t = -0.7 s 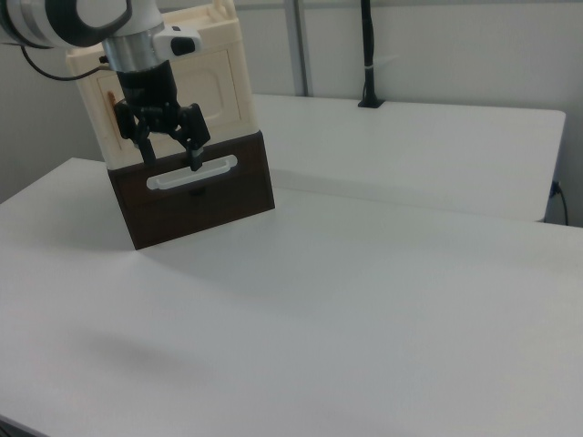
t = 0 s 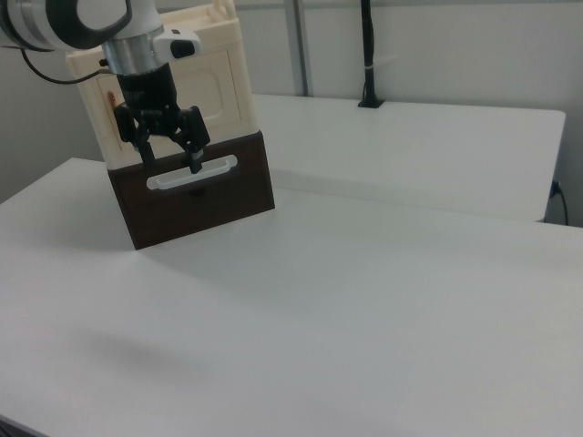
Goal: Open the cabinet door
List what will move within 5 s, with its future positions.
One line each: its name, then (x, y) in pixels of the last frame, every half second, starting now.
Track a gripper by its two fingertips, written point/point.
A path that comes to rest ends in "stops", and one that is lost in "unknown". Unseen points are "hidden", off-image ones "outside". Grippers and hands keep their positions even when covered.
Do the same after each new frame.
gripper: (196, 172)/(154, 166) (196, 172)/(154, 166) (198, 172)/(154, 167) (206, 164)/(153, 171) (157, 139)/(112, 146) (120, 113)/(107, 114) (130, 97)/(116, 99) (123, 97)/(109, 100) (119, 96)/(105, 99) (116, 98)/(110, 99) (118, 101)/(112, 102)

